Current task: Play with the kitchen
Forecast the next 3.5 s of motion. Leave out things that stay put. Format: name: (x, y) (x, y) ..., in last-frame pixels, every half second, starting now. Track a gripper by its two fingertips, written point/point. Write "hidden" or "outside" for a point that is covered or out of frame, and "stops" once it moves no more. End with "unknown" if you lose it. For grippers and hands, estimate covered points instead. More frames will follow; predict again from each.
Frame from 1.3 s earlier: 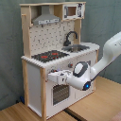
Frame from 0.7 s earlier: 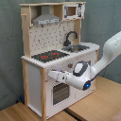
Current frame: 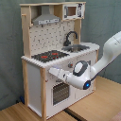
gripper: (53, 72)/(53, 72) (53, 72)/(53, 72) (53, 72)/(53, 72) (53, 72)/(53, 72) (53, 72)/(53, 72) (52, 70)/(53, 75) (52, 68)/(53, 77) (51, 70)/(54, 79)

